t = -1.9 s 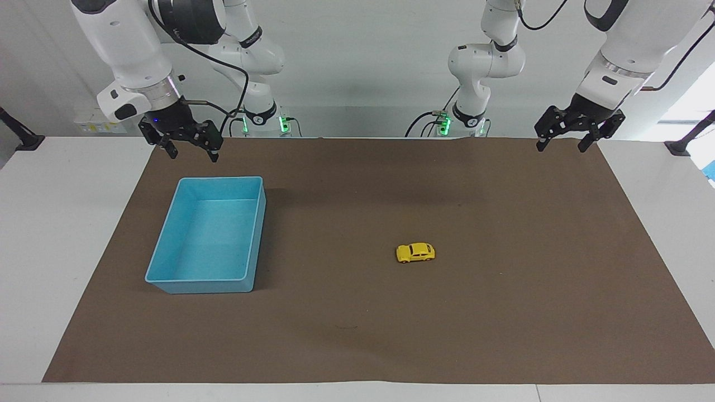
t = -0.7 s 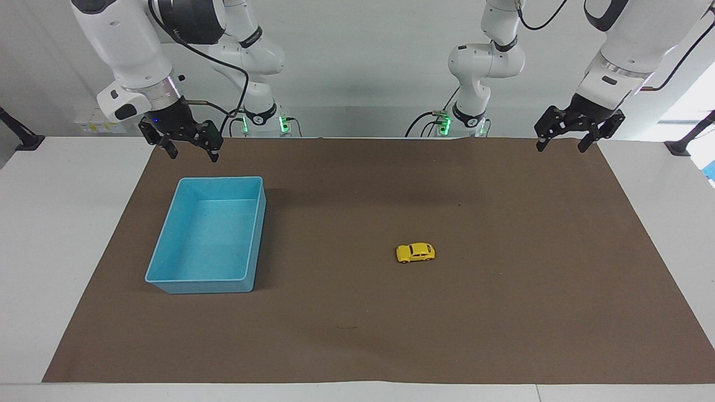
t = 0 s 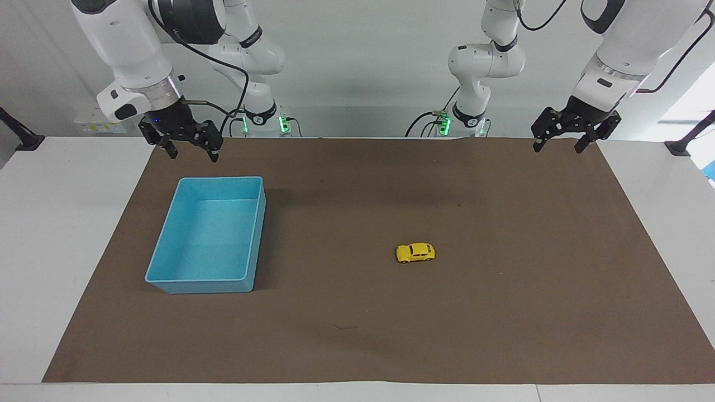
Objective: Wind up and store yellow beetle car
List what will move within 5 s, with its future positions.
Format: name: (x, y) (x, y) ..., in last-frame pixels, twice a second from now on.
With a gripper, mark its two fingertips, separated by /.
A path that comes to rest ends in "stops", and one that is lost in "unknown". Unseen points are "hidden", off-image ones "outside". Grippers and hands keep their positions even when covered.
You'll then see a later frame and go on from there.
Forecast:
robot's left gripper: (539, 149)/(578, 149) (541, 153)/(576, 148) (538, 157)/(569, 147) (538, 158)/(567, 147) (539, 160)/(566, 146) (541, 162)/(563, 144) (543, 163)/(561, 143) (547, 167)/(556, 142) (541, 177)/(545, 150) (527, 190)/(529, 163) (490, 217)/(490, 188)

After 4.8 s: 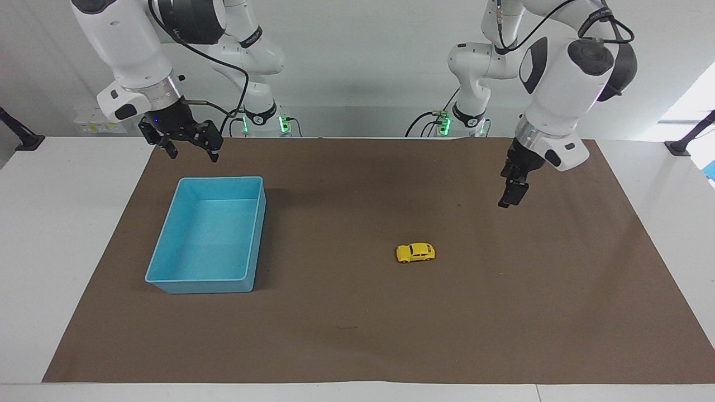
yellow beetle toy car: (416, 252) (416, 252) (416, 252) (416, 252) (416, 252) (416, 252) (416, 253) (414, 255) (419, 256) (444, 258) (462, 259)
robot's left gripper: (503, 206)/(505, 178) (469, 234)/(466, 205) (447, 245)/(441, 216) (438, 254)/(429, 226) (439, 255)/(428, 226) (425, 264)/(416, 237) (426, 266)/(418, 241) (420, 261)/(417, 249) (422, 261)/(418, 249) (454, 263)/(450, 252) (472, 265)/(468, 253)

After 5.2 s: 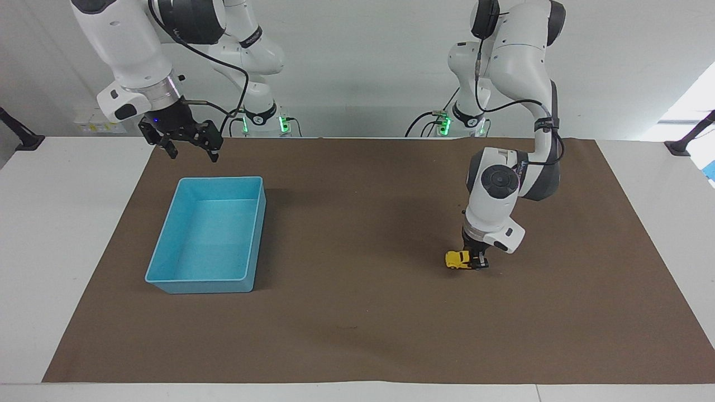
yellow beetle toy car: (465, 259) (452, 260) (356, 264) (302, 267) (279, 269) stops
robot's left gripper: (473, 266)/(469, 253) (478, 276)/(469, 249) (479, 278)/(470, 249) (480, 278)/(470, 250) (482, 279)/(472, 251) (487, 278)/(474, 249) (500, 276)/(486, 247) (534, 257)/(521, 229) (540, 245)/(532, 217) (546, 233)/(549, 207) (540, 229)/(556, 206)
robot's right gripper: (176, 155)/(214, 159) (176, 155)/(214, 159) (176, 155)/(214, 159) (176, 155)/(214, 159) (176, 155)/(214, 159) (176, 155)/(214, 159) (176, 155)/(214, 159) (181, 155)/(219, 158) (204, 154)/(241, 159) (223, 154)/(253, 168) (245, 172)/(269, 192)

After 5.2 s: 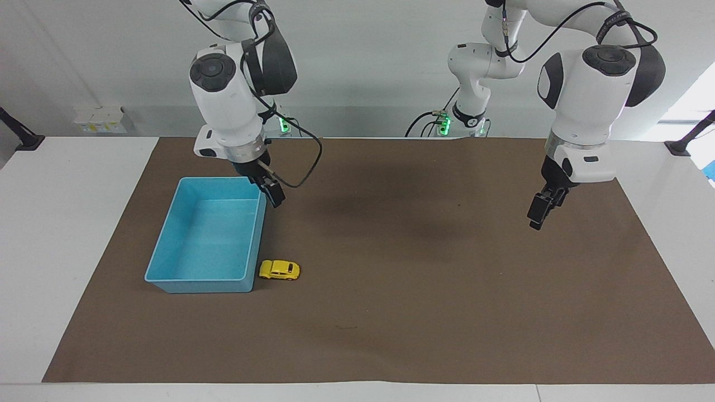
yellow beetle toy car: (279, 269) (279, 269) (279, 269) (279, 269) (279, 269) (279, 269) (279, 269) (281, 267) (284, 261) (280, 248) (275, 223)
robot's left gripper: (538, 226)/(558, 204) (534, 204)/(564, 188) (527, 194)/(562, 186) (516, 190)/(552, 184) (526, 173)/(564, 171) (543, 164)/(582, 163) (543, 160)/(583, 160) (556, 152)/(597, 151) (552, 147)/(592, 147) stops
robot's right gripper: (255, 182)/(276, 205) (267, 202)/(280, 228) (272, 214)/(278, 242) (270, 220)/(270, 249) (274, 239)/(271, 268) (278, 251)/(276, 279) (282, 259)/(280, 279) (284, 260)/(283, 275) (287, 254)/(287, 268) (280, 235)/(281, 250) (274, 213)/(276, 228)

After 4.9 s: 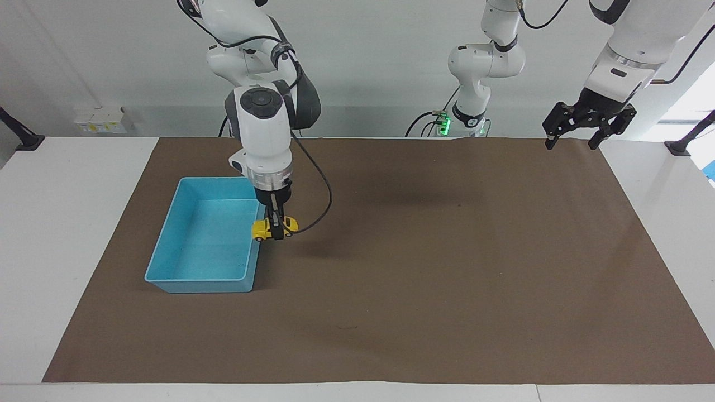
yellow beetle toy car: (275, 228) (275, 201) (251, 192) (235, 192) (216, 193) (200, 198) (208, 210) (213, 218) (215, 226) (217, 229) (218, 233)
robot's right gripper: (275, 217)/(276, 231) (276, 194)/(280, 208) (249, 184)/(258, 195) (230, 184)/(244, 193) (199, 185)/(217, 189) (193, 186)/(212, 187) (205, 206)/(222, 207) (208, 215)/(225, 216) (211, 221)/(227, 222) (210, 226)/(227, 226) (214, 232)/(230, 233)

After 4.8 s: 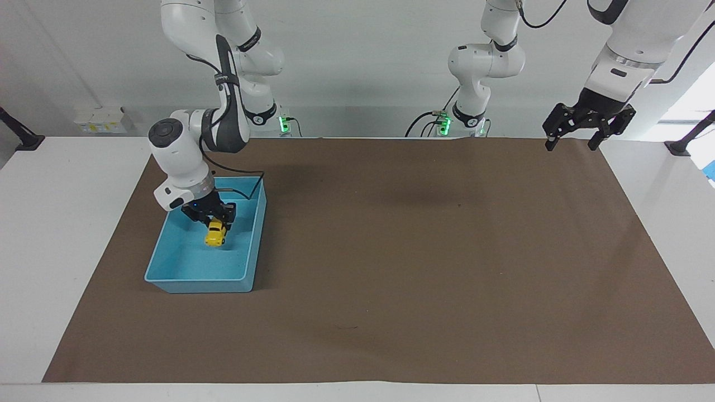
robot's right gripper: (212, 229)/(228, 229) (214, 233)/(233, 234) (206, 231)/(236, 232) (200, 226)/(232, 226) (190, 210)/(223, 213) (201, 191)/(236, 195) (193, 174)/(229, 178) (183, 148)/(221, 152) (182, 146)/(221, 150) (182, 142)/(221, 146) (178, 135)/(217, 139)

